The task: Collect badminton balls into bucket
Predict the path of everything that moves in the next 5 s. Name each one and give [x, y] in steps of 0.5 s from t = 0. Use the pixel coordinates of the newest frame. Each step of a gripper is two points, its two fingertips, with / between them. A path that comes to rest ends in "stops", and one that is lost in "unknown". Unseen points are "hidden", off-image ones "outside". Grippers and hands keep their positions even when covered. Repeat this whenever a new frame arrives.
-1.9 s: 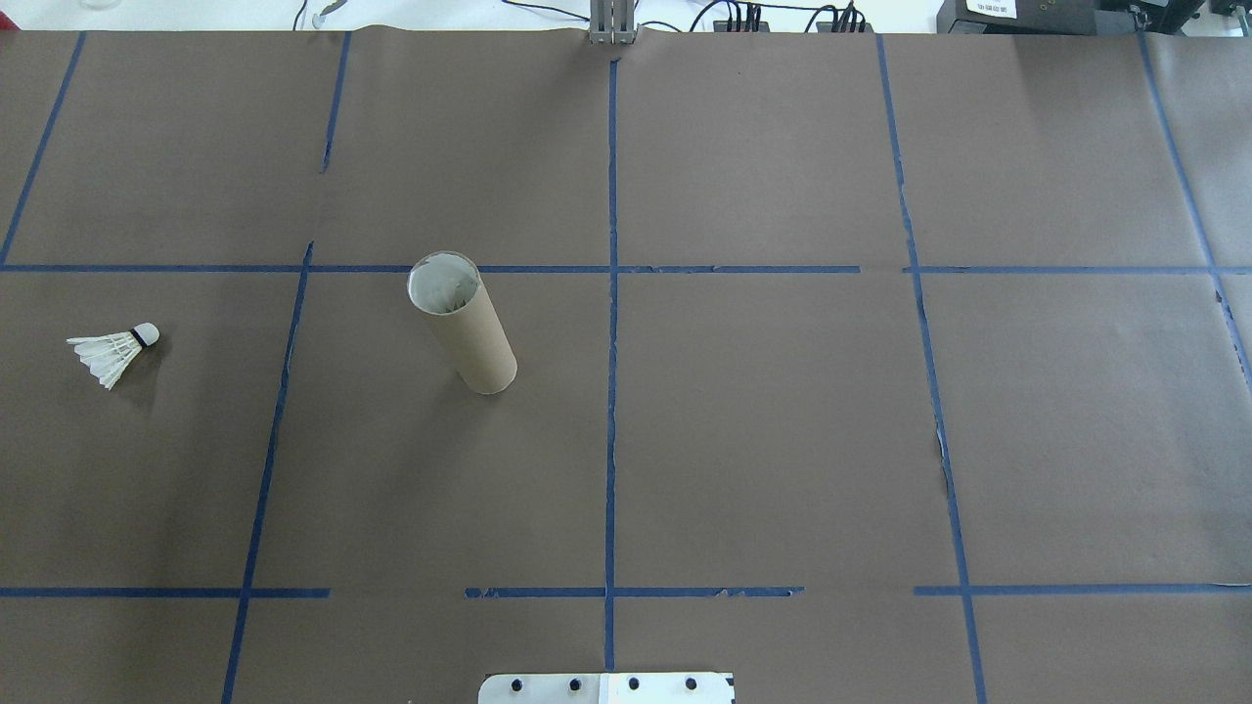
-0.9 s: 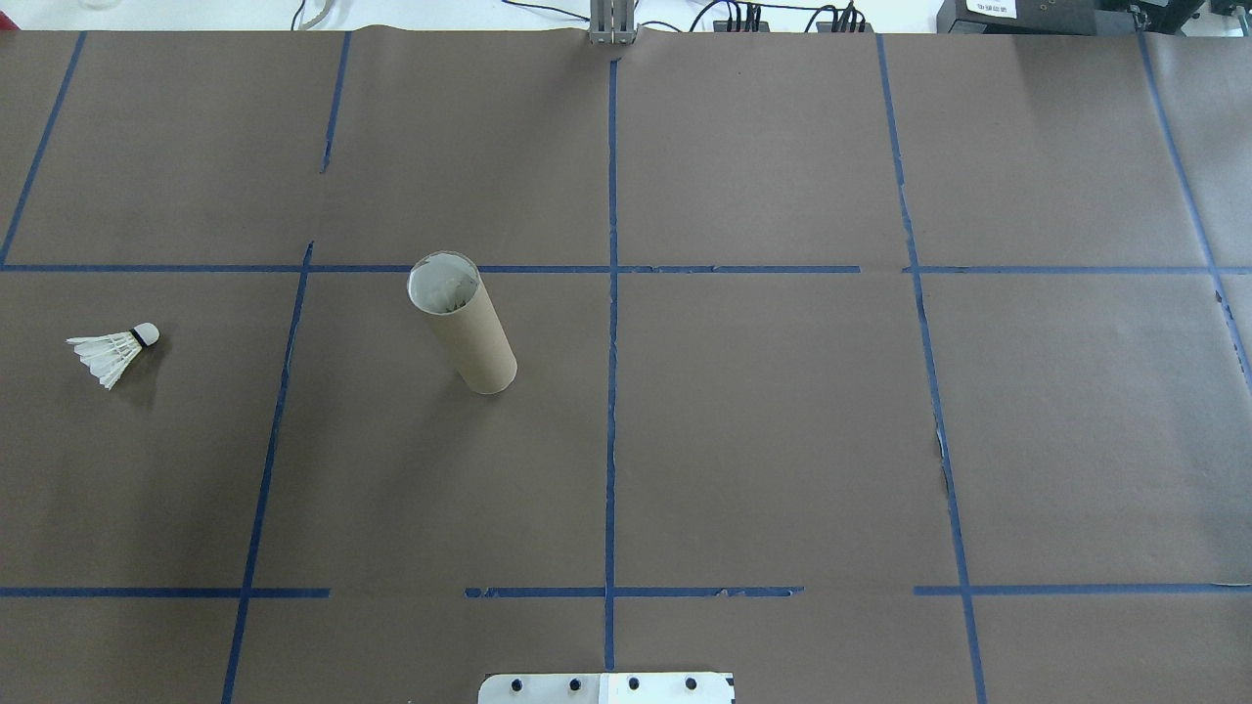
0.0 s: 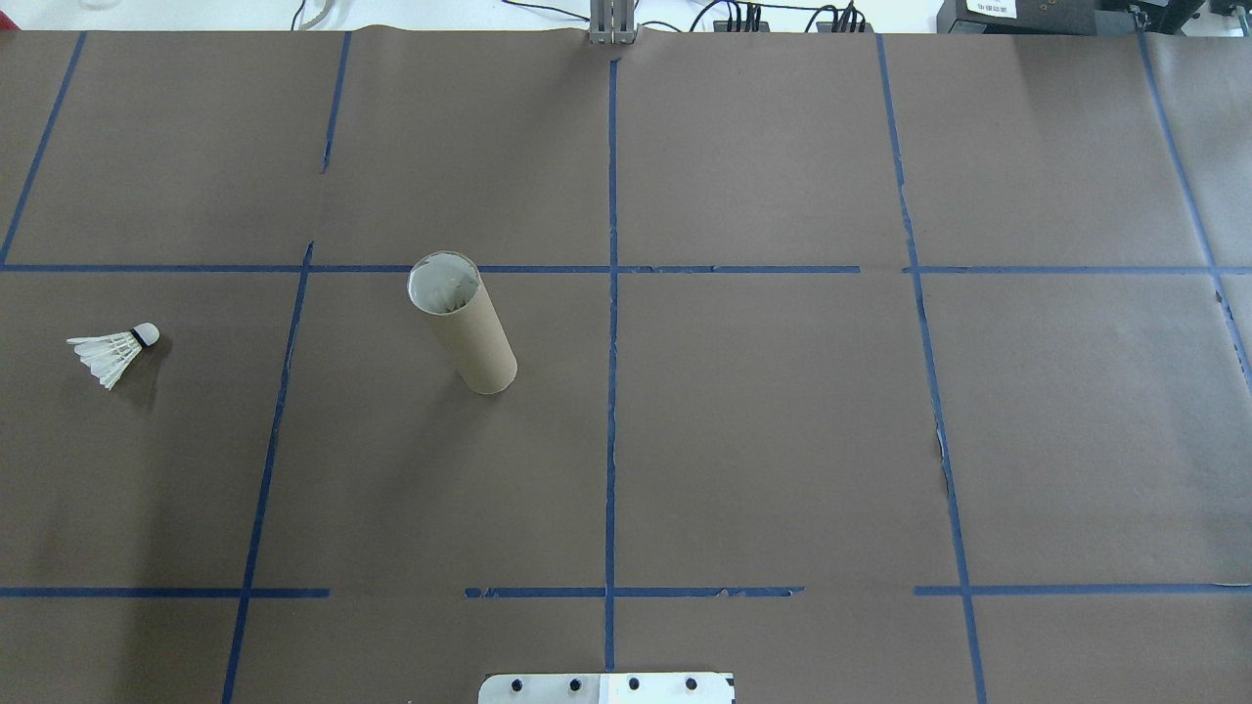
white feather shuttlecock: [113, 352] [113, 352] [113, 352] [113, 352] [113, 352] [113, 352] [113, 352] [118, 354] [123, 359] [123, 342] [129, 304]
black robot gripper: outside outside outside [25, 329]/[3, 365] [71, 336]/[30, 371] [121, 325]/[82, 362] [133, 327]/[97, 362] [137, 336]/[113, 359] [132, 348]/[123, 358] [132, 329]/[124, 339] [138, 290]/[131, 300]

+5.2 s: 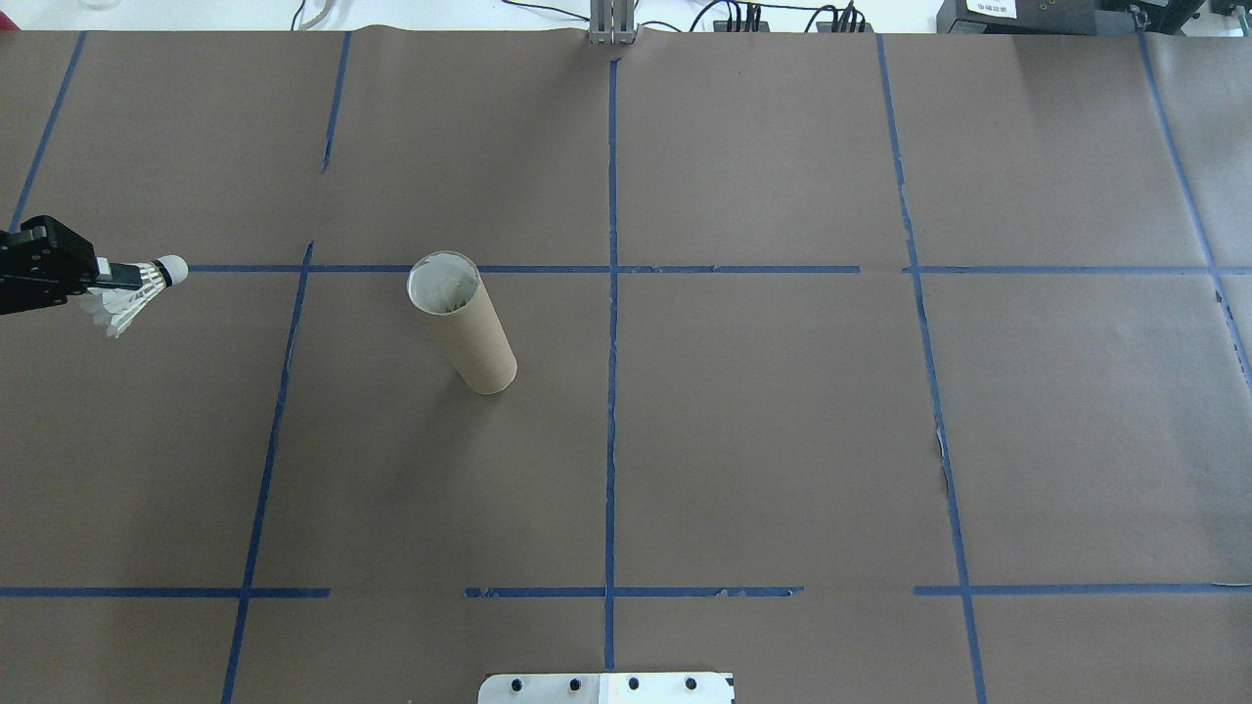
white feather shuttlecock: [131, 291] [149, 267] [255, 272] [358, 270] [392, 242] [379, 233] hidden hidden hidden hidden [442, 282]
black robot gripper: [141, 278]/[133, 287] [168, 251]/[158, 261] [280, 256]/[268, 266] [379, 251]/[369, 261] [410, 229]/[400, 239] [397, 224]/[388, 233] [390, 234]/[381, 244] [411, 251]/[402, 261] [431, 263]/[421, 273] [441, 274]/[430, 284] [458, 270]/[427, 296]

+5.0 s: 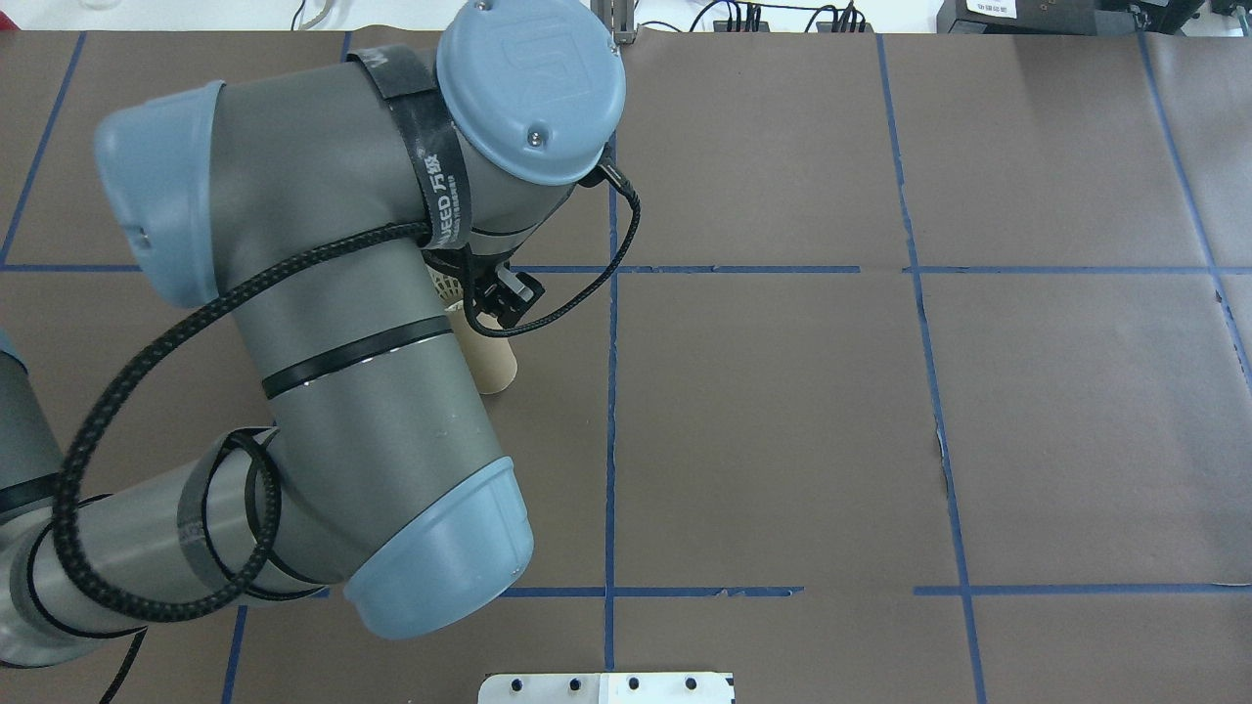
black robot gripper: [460, 270]/[426, 297] [386, 221]/[351, 252] [206, 136]/[171, 167] [80, 125]/[45, 154] outside outside outside outside outside outside outside

